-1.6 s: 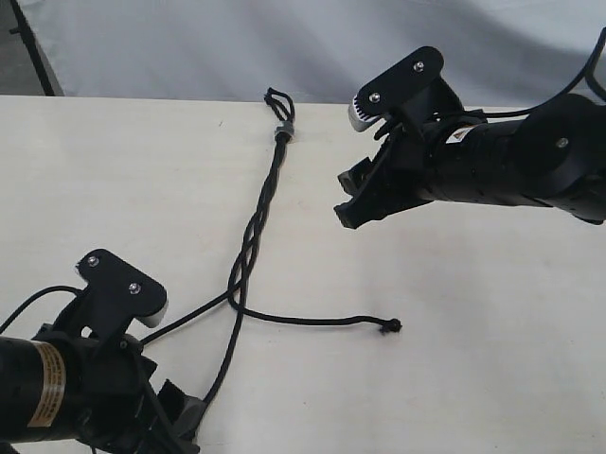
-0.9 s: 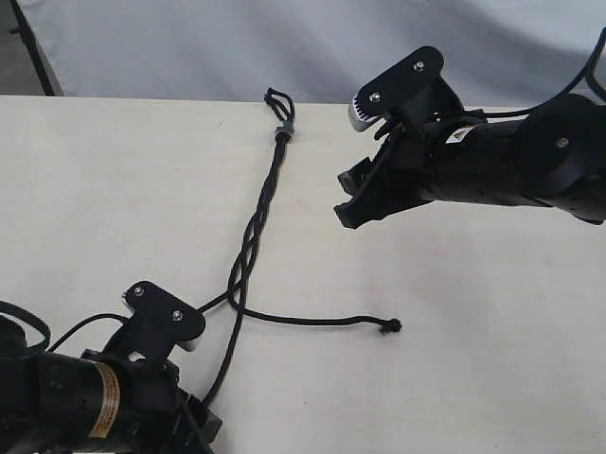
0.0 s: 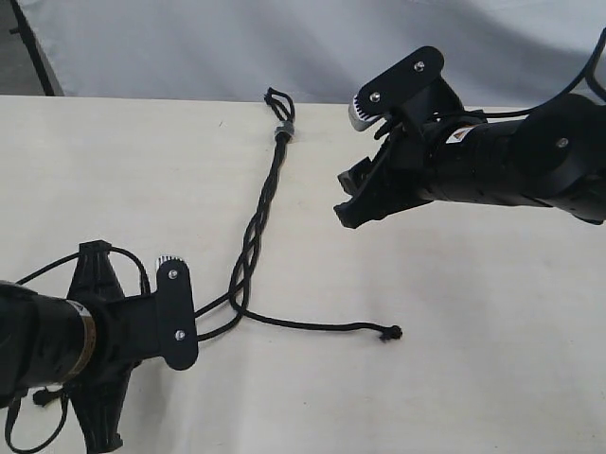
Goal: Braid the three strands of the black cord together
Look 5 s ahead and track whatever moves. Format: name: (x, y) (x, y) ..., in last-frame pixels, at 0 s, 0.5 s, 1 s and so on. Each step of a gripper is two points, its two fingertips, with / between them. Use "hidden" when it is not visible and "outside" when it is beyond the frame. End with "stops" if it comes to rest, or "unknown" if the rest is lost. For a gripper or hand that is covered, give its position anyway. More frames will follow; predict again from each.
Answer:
black three-strand cord: (246, 274) (257, 277) (268, 281) (272, 282) (272, 282) (271, 282) (273, 280) (276, 280) (276, 280) (274, 280) (265, 280)
robot's left gripper: (141, 342)/(141, 344) (138, 331)/(138, 333) (174, 342)/(175, 344) (218, 385)/(218, 386) (193, 367)/(193, 368) (195, 361)/(195, 362) (200, 338)/(201, 339) (201, 314)/(211, 348) (195, 305)/(210, 344) (180, 292)/(195, 323) (179, 303)/(179, 304)

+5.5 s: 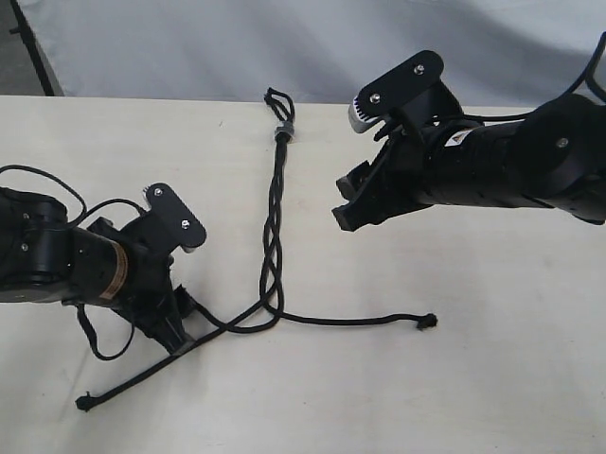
robot's left gripper: (164, 280)/(190, 320) (77, 221)/(135, 260) outside/(52, 234) outside/(52, 234) outside/(52, 234) outside/(55, 233) outside/(55, 233) outside/(65, 237) (160, 287)/(209, 343) (190, 328)/(218, 358) (207, 359)/(242, 404)
robot's right gripper: (343, 189)/(385, 160) (316, 216)/(357, 186) (133, 376)/(167, 316) (86, 439)/(110, 377) (100, 450)/(108, 406) outside outside outside/(216, 376) (312, 324)/(349, 258) stops

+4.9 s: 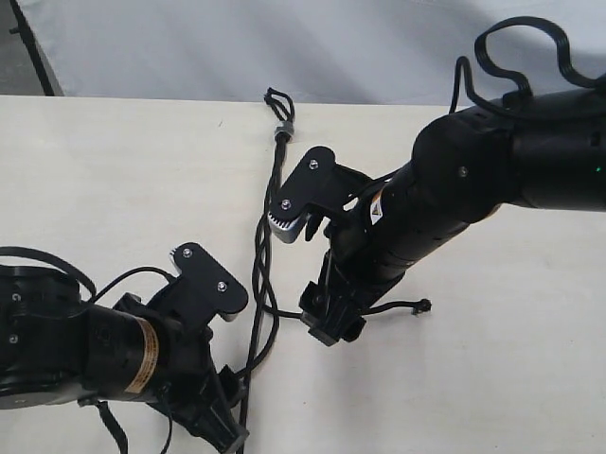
black three-strand cord: (269, 285) (270, 285) (269, 283) (269, 281) (272, 280) (276, 278) (280, 276) (283, 275) (283, 275) (288, 275) (291, 274)
robot's left gripper: (208, 353)/(245, 397) (223, 380)/(238, 400) (220, 372)/(221, 374) (202, 336)/(203, 337) (217, 330)/(218, 332) (234, 316)/(235, 318) (233, 316)/(234, 318) (230, 318)/(231, 320) (229, 318)/(230, 320) (240, 309)/(242, 314) (233, 290)/(251, 332)
robot's right gripper: (309, 321)/(347, 255) (309, 321)/(347, 255) (309, 321)/(347, 255) (308, 322)/(347, 256) (307, 322)/(308, 321) (302, 340)/(302, 339) (284, 367)/(285, 367) outside outside outside outside

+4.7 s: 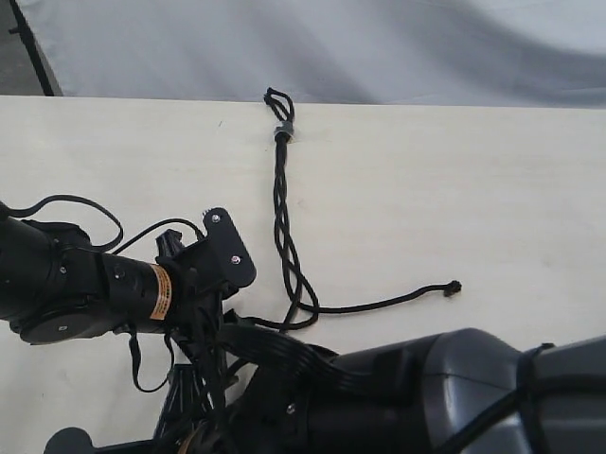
robot's left gripper: (233, 292)/(250, 330) (233, 290)/(251, 332) (233, 290)/(251, 332) (233, 290)/(251, 332) (232, 290)/(251, 332) (226, 294)/(244, 336) (224, 294)/(242, 336) (223, 294)/(242, 336) (221, 295)/(240, 337) (214, 297)/(215, 299) (213, 298)/(214, 300)
robot's right gripper: outside outside outside outside outside outside (248, 434)/(248, 434) outside (306, 400)/(306, 400) (348, 258)/(348, 258) (347, 260)/(347, 260)

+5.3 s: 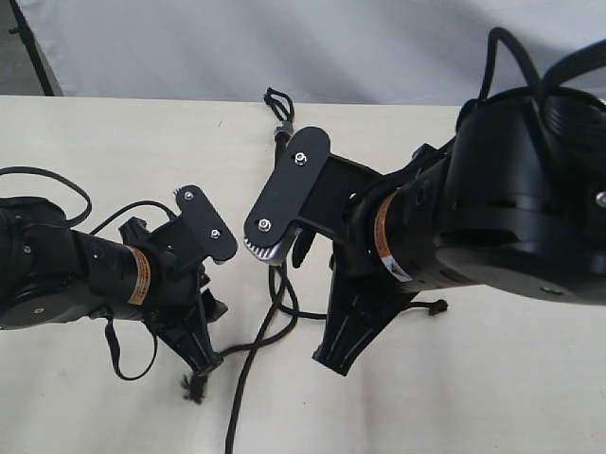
robot's left gripper: (205, 285)/(222, 313) (178, 247)/(199, 273) (96, 188)/(96, 188) (18, 200)/(18, 200) (18, 201)/(18, 201) (18, 201)/(18, 201) outside outside outside outside outside
robot's right gripper: (347, 260)/(347, 260) (371, 231)/(371, 231) (490, 120)/(491, 120) (549, 167)/(549, 167) stops

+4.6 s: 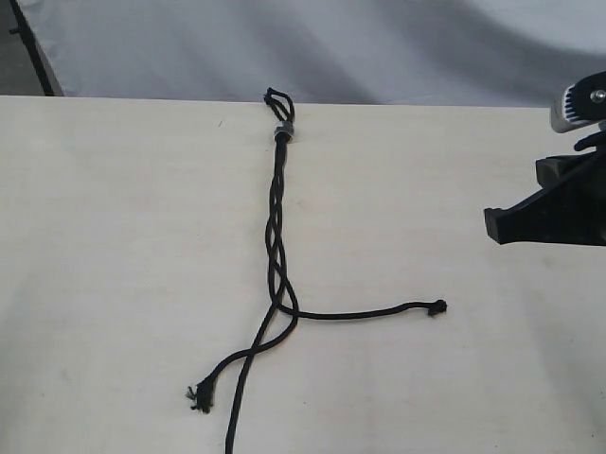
robot's right gripper: (544, 167)/(544, 167) (544, 167)/(544, 167) (549, 165)/(549, 165) (524, 283)/(524, 283) (578, 290)/(578, 290) outside outside outside outside stops

